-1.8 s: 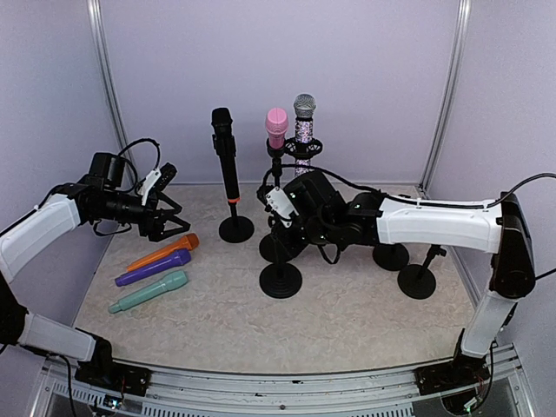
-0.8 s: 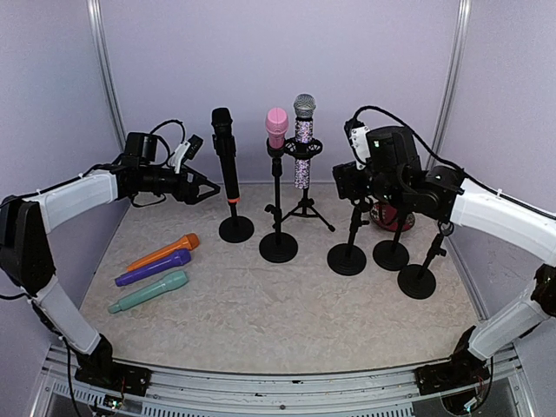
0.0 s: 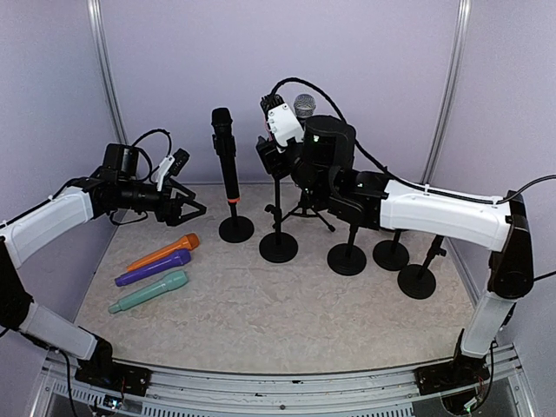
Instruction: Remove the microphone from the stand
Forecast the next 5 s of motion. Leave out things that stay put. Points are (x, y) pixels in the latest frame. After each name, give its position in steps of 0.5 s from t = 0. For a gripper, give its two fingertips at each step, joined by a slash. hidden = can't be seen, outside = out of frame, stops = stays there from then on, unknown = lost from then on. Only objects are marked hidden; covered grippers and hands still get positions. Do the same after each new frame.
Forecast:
pink microphone: (275, 129) (261, 135) (247, 143) (249, 152) (249, 153) (251, 151) (262, 154) (274, 158) (286, 162) (292, 159) (326, 117)
tall black microphone stand: (278, 213) (267, 219) (252, 229) (249, 235) (248, 238) (252, 244) (251, 243) (249, 242) (247, 240) (245, 241) (237, 239)
robot's left gripper: (195, 197)/(205, 210) (193, 200)/(202, 215) (207, 207)/(215, 224) (231, 210)/(240, 226) (246, 193)/(254, 202) (252, 196)/(255, 200) (253, 192)/(256, 197) (258, 193)/(261, 198) stops
robot's right gripper: (261, 140)/(288, 126) (255, 134)/(273, 125) (235, 146)/(254, 135) (238, 158)/(258, 147) (239, 159)/(259, 148) (240, 155)/(260, 144) (261, 168)/(279, 155) (273, 170)/(292, 157) (282, 170)/(301, 157) (287, 169)/(305, 156) (293, 165)/(311, 153)

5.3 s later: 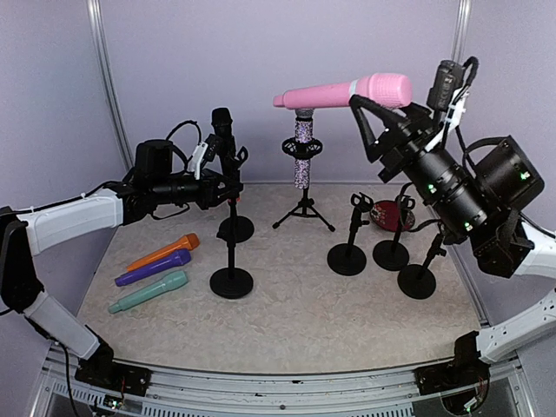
pink microphone: (346, 94) (327, 101) (274, 122) (217, 144) (176, 180) (169, 199) (150, 260) (148, 288) (145, 291) stops
tall black microphone stand: (232, 238) (227, 244) (219, 247) stops
teal microphone: (150, 291) (150, 291) (150, 291) (150, 291) (150, 291) (150, 291) (150, 291) (149, 288) (148, 283) stops
robot's left gripper: (237, 185)/(241, 188) (231, 192)/(247, 204) (182, 174)/(196, 194) (171, 157)/(182, 188) (167, 181)/(168, 208) (165, 201)/(166, 210) (143, 258)/(144, 268) (138, 292)/(140, 302) (140, 277)/(145, 307) (167, 223)/(173, 251) (195, 231)/(202, 249)
robot's right gripper: (352, 100)/(369, 95) (335, 106)/(353, 101) (273, 121)/(292, 113) (215, 140)/(232, 132) (175, 180)/(189, 171) (177, 188)/(199, 174) (224, 167)/(252, 157) (226, 183)/(253, 173) (240, 227)/(266, 216) (242, 286)/(263, 273) (229, 308)/(246, 294)

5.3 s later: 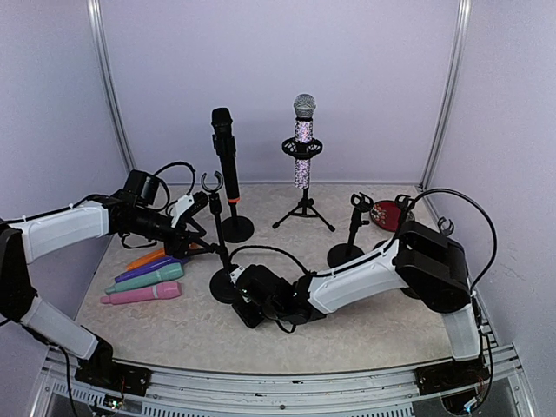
tall black microphone stand: (222, 247) (222, 240) (222, 237) (222, 237) (229, 236) (226, 239) (226, 240) (228, 242) stops
robot's left gripper: (205, 234)/(210, 249) (210, 246)/(213, 259) (209, 252)/(211, 266) (186, 239)/(192, 250) (210, 233)/(218, 241) (213, 240)/(220, 249) (218, 242)/(223, 251) (213, 249)/(217, 259) (211, 258)/(213, 269) (204, 250)/(207, 258) (213, 232)/(217, 238)
robot's right gripper: (236, 308)/(250, 297) (250, 285)/(262, 278) (261, 270)/(277, 262) (249, 188)/(277, 179) (200, 179)/(230, 164) (221, 188)/(245, 176) (230, 199)/(255, 189) (222, 192)/(242, 184) (233, 215)/(247, 206) (255, 223)/(269, 215) (226, 311)/(236, 301)

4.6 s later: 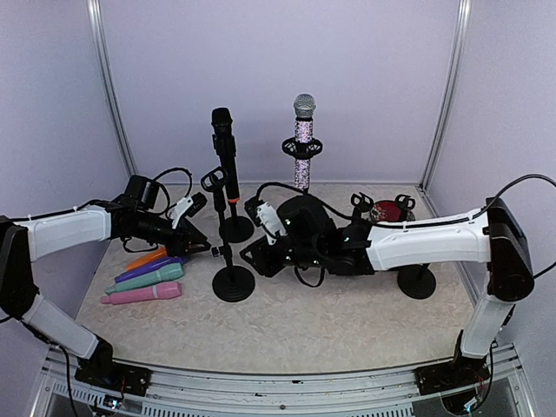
tall black microphone stand: (227, 245) (227, 245) (227, 245) (226, 246) (222, 251) stops
robot's left gripper: (206, 240)/(209, 247) (220, 238)/(224, 244) (217, 244)/(221, 250) (217, 254)/(220, 259) (200, 254)/(203, 259) (195, 251)/(200, 261) (180, 234)/(188, 247) stops
robot's right gripper: (242, 256)/(255, 247) (224, 312)/(234, 304) (241, 297)/(248, 292) (258, 280)/(267, 276) (242, 269)/(254, 266) (217, 273)/(228, 271) (217, 275)/(224, 275) (226, 269)/(227, 269) (234, 268)/(241, 270) (224, 263)/(230, 267) (219, 265)/(222, 268)

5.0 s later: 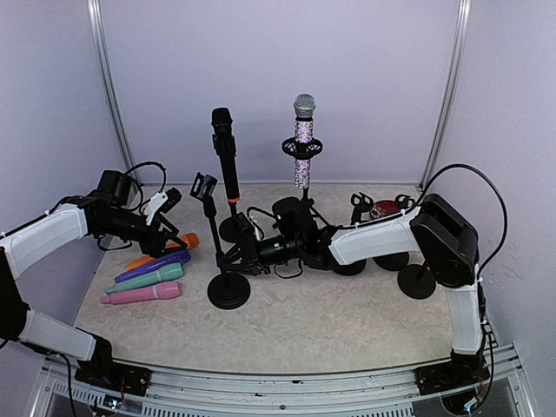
tall black microphone stand: (219, 251) (223, 249) (259, 237) (265, 236) (264, 236) (259, 237) (255, 239) (270, 234) stops
robot's right gripper: (219, 266)/(223, 268) (227, 263)/(229, 264) (260, 252)/(262, 253) (268, 251)/(270, 252) (267, 251)/(270, 251) (266, 251)/(269, 249) (263, 250)/(267, 248) (273, 267)/(290, 258) (282, 238)/(298, 235) (270, 248)/(281, 245) (271, 250)/(275, 249)

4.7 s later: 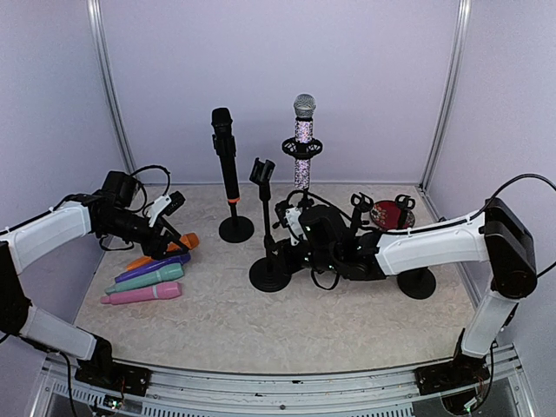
tall black microphone stand: (268, 235) (268, 234) (268, 234) (267, 234) (266, 234) (266, 235) (266, 235) (266, 235) (265, 238) (264, 243) (265, 249)
robot's right gripper: (269, 252)/(276, 249) (271, 249)/(274, 247) (275, 251)/(277, 248) (274, 250)/(276, 247) (272, 262)/(282, 244) (289, 239)/(304, 238) (270, 249)/(280, 258) (268, 242)/(275, 249) (270, 242)/(273, 245) (269, 243)/(272, 244) (267, 233)/(289, 231)

